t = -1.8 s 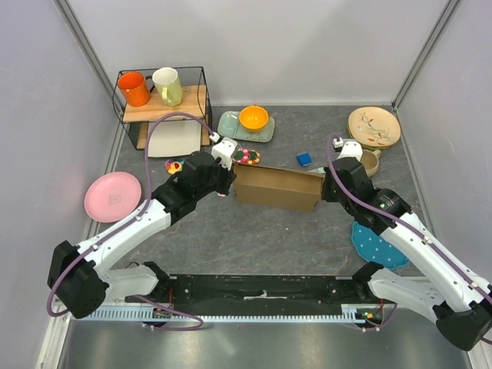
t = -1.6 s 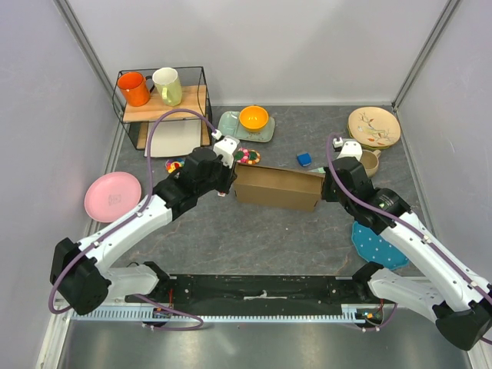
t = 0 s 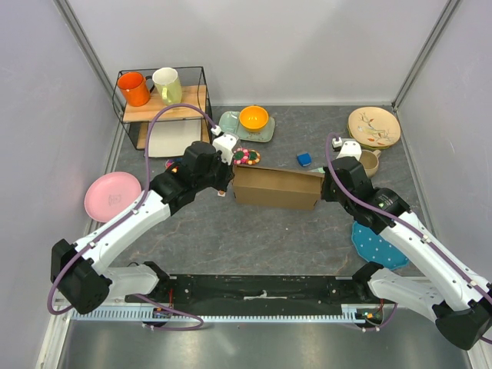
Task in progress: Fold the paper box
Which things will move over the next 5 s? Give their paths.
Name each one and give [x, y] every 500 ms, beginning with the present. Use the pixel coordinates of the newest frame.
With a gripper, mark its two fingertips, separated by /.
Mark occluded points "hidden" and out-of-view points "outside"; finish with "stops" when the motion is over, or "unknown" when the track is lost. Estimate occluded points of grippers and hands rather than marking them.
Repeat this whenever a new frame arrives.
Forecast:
robot's left gripper: [233, 174]/[233, 174] [234, 175]/[234, 175] [235, 174]/[235, 174] [233, 173]/[233, 173] [238, 172]/[238, 172] [241, 173]/[241, 173] stops
robot's right gripper: [324, 184]/[324, 184] [324, 184]/[324, 184] [324, 184]/[324, 184] [323, 184]/[323, 184] [324, 184]/[324, 184] [325, 183]/[325, 183] [325, 181]/[325, 181] [323, 182]/[326, 182] [326, 178]/[328, 178] [329, 180]/[329, 180] [329, 182]/[336, 182]

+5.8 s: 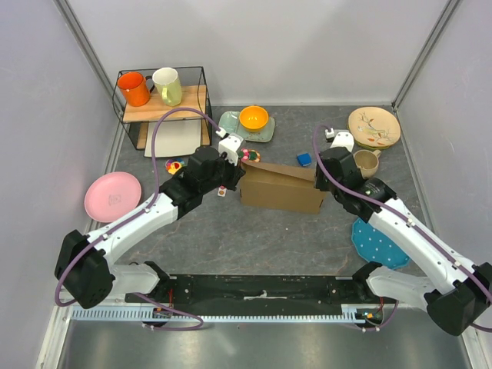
robot's left gripper: [245, 172]/[245, 172] [240, 176]/[241, 177] [236, 174]/[241, 177] [237, 172]/[246, 177] [242, 170]/[249, 173] [240, 168]/[240, 168] [226, 165]/[242, 170] [226, 166]/[242, 170] [231, 165]/[238, 166] [234, 164]/[234, 164] [233, 164]/[233, 164]

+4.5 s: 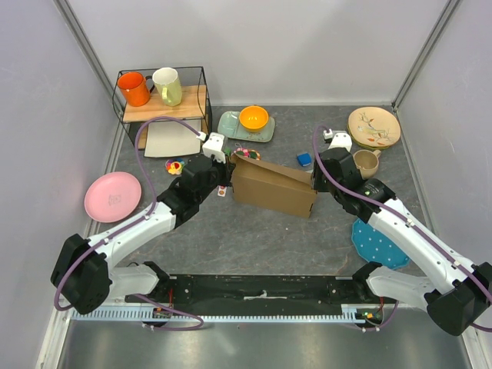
robot's left gripper: [234, 164]/[234, 164] [233, 164]/[233, 164] [231, 165]/[231, 165] [223, 162]/[231, 164] [225, 161]/[229, 162] [230, 164]/[230, 164] [232, 166]/[232, 166] [223, 167]/[231, 169] [226, 166]/[227, 166] stops

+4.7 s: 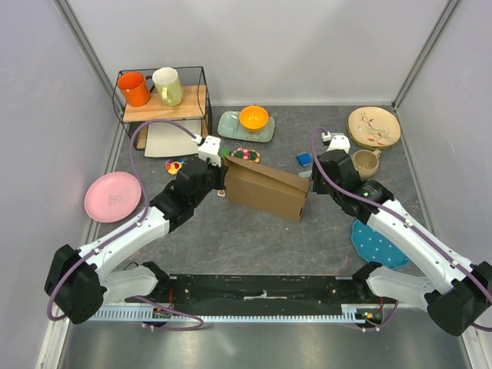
brown cardboard box: [266, 189] [266, 189] [264, 190] [263, 191] [263, 192] [263, 199] stops
robot's left gripper: [227, 166]/[227, 166] [225, 167]/[228, 167] [213, 170]/[224, 172] [205, 165]/[218, 168] [222, 150]/[232, 152] [228, 161]/[228, 161] stops
robot's right gripper: [312, 178]/[320, 178] [311, 178]/[319, 178] [310, 179]/[318, 179] [309, 171]/[316, 171] [302, 177]/[309, 177] [300, 185]/[306, 184] [294, 182]/[300, 181] [283, 207]/[285, 206] [281, 189]/[286, 188] [246, 187]/[252, 186] [245, 190]/[250, 188]

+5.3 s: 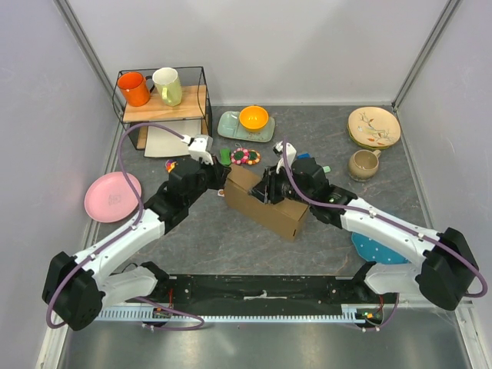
brown cardboard box: [267, 202] [268, 201] [271, 200] [276, 198] [284, 198] [288, 197] [289, 197] [290, 197] [290, 198] [290, 199] [288, 202]
robot's left gripper: [229, 168]/[229, 168] [228, 177]/[228, 178] [218, 180]/[228, 181] [222, 174]/[229, 175] [220, 181]/[232, 185] [234, 192]/[246, 201] [233, 190]/[246, 199] [233, 188]/[246, 196] [233, 184]/[247, 193] [233, 183]/[247, 191] [240, 179]/[253, 188]
robot's right gripper: [251, 191]/[256, 189] [264, 193]/[270, 190] [266, 191]/[273, 188] [273, 189]/[280, 186] [281, 188]/[292, 184] [282, 183]/[296, 179] [280, 185]/[301, 171] [271, 195]/[290, 179] [275, 186]/[282, 180] [276, 184]/[278, 182] [275, 184]/[276, 183]

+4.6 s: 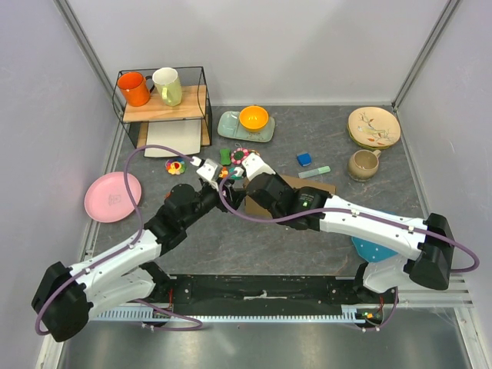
brown cardboard box: [290, 200] [287, 203] [284, 205] [283, 206] [282, 207] [281, 209] [280, 210] [280, 210] [280, 211] [277, 215] [273, 219]
robot's left gripper: [235, 180]/[248, 188] [242, 179]/[254, 188] [240, 174]/[254, 182] [244, 171]/[256, 178] [247, 171]/[251, 173] [247, 172]/[248, 173] [241, 172]/[243, 173] [227, 166]/[237, 168] [221, 161]/[234, 164] [228, 163]/[240, 169] [228, 164]/[241, 172]

